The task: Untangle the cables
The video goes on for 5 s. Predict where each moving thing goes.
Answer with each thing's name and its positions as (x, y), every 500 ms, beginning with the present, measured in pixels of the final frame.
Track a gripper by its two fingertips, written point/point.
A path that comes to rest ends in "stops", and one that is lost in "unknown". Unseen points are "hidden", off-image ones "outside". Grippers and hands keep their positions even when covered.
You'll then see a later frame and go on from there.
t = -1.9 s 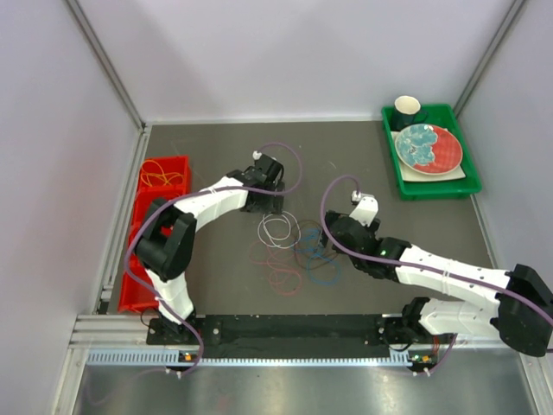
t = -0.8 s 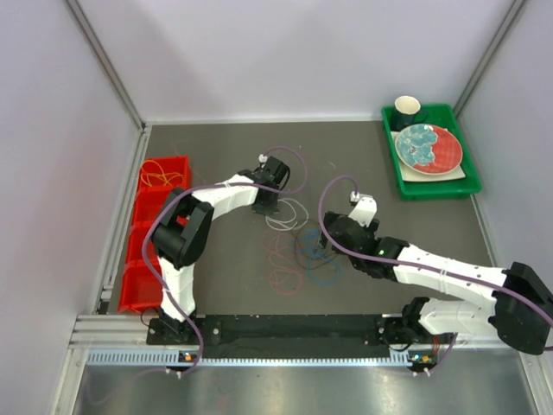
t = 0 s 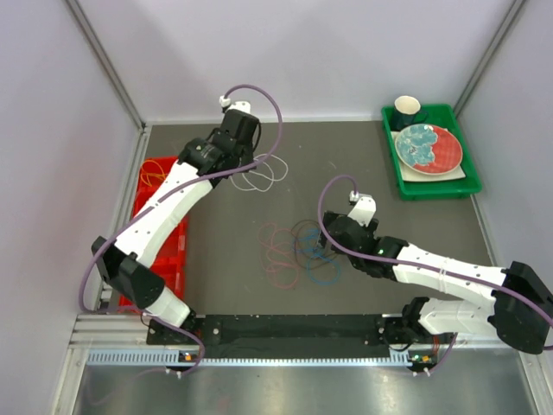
white cable: (257, 173) (213, 174) (184, 192) (164, 213) (155, 227) (156, 236) (157, 242) (158, 243) (156, 239) (154, 235) (152, 234)
robot's left gripper: (243, 162)/(243, 162) (197, 161)/(197, 161) (162, 187)/(162, 187) (145, 213)/(145, 213) (134, 224)/(134, 224) (141, 235)/(141, 235) (141, 245)/(141, 245) (147, 251)/(147, 251) (139, 248)/(139, 248) (145, 248)/(145, 248) (143, 241)/(143, 241)

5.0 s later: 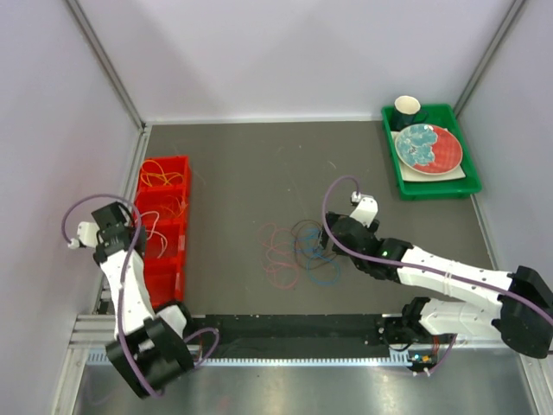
white cable: (151, 234) (157, 237) (159, 242) (160, 247) (160, 247) (160, 247) (160, 247) (160, 247) hidden hidden (160, 247)
robot's left gripper: (142, 240)/(142, 240) (144, 251)/(145, 248) (142, 254)/(147, 232) (156, 230)/(166, 211) (229, 205)/(255, 199) (247, 237)/(266, 237) (255, 256)/(283, 264) (250, 259)/(277, 266) (259, 244)/(284, 257) (264, 243)/(281, 265) (267, 243)/(281, 267)

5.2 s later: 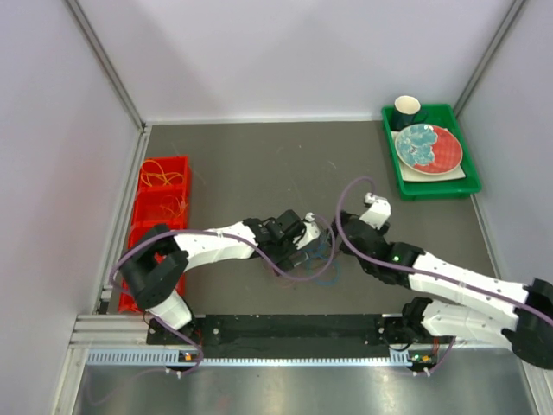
pink cable: (280, 256) (280, 254) (284, 253) (277, 245) (255, 224) (228, 204) (199, 196) (166, 202) (157, 226) (154, 242) (159, 247)
robot's left gripper: (270, 243)/(283, 267) (269, 233)/(283, 254) (283, 244)/(283, 244) (274, 240)/(274, 240) (240, 211)/(240, 211) (210, 197)/(210, 197) (171, 154)/(171, 154) (127, 160)/(127, 160) (107, 196)/(107, 196) (115, 238)/(115, 238) (131, 247)/(131, 247)
robot's right gripper: (328, 230)/(358, 237) (344, 231)/(371, 243) (337, 232)/(365, 242) (337, 232)/(364, 242) (337, 233)/(364, 242) (336, 234)/(364, 243) stops

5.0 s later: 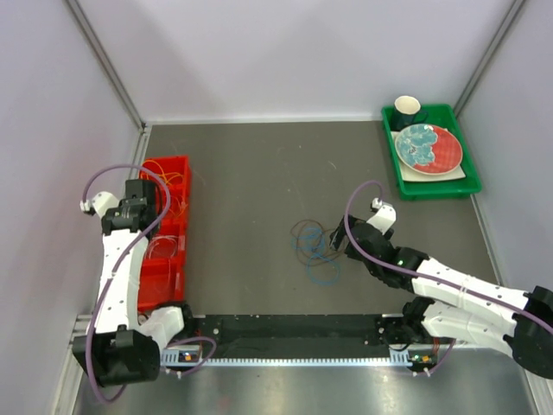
robot's left gripper: (131, 248)/(131, 248) (137, 247)/(137, 247) (143, 240)/(143, 240) (143, 238)/(153, 228) (131, 238)/(152, 212) (135, 239)/(155, 218) (134, 241)/(152, 222) (135, 244)/(152, 225) (133, 247)/(149, 228) (132, 256)/(149, 237) (136, 260)/(154, 243)

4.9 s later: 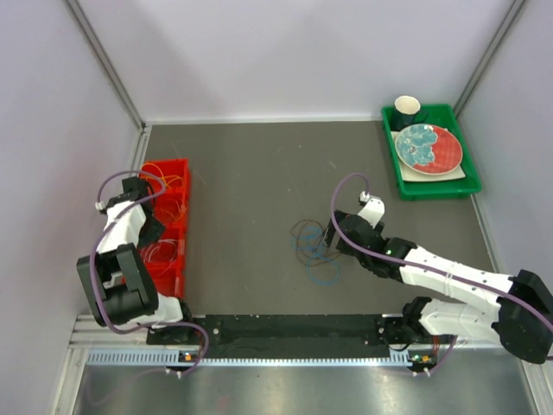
robot's left gripper: (136, 260)/(154, 243) (142, 247)/(142, 247) (128, 232)/(132, 227) (130, 252)/(151, 230) (123, 251)/(139, 232) (132, 245)/(133, 244) (131, 232)/(131, 232) (141, 249)/(141, 249) (156, 255)/(156, 255) (145, 242)/(156, 220) (177, 215)/(197, 192)
robot's right gripper: (325, 233)/(353, 240) (323, 233)/(352, 240) (323, 233)/(352, 240) (323, 234)/(352, 240) (320, 234)/(349, 240) (312, 234)/(342, 238) stops

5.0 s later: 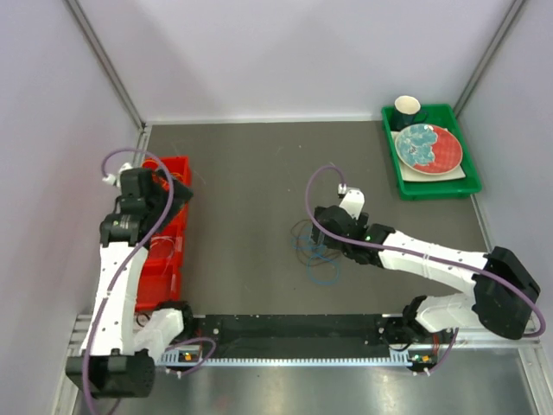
brown cable: (316, 243) (316, 243) (316, 243) (316, 243) (316, 243) (326, 193) (299, 186) (285, 226) (287, 244) stops
blue cable: (317, 256) (317, 256) (317, 256) (317, 256) (317, 256) (325, 241) (322, 220) stops
robot's left gripper: (172, 215)/(192, 192) (244, 215)/(268, 208) (288, 235)/(307, 239) (300, 245)/(315, 250) (313, 244)/(316, 245) (331, 179)/(331, 179) (280, 151)/(280, 151) (249, 217)/(282, 220) (273, 222)/(301, 227) (301, 203)/(326, 209) (310, 196)/(326, 200)
robot's right gripper: (313, 233)/(343, 236) (323, 230)/(352, 236) (342, 226)/(369, 238) (348, 227)/(375, 241) stops

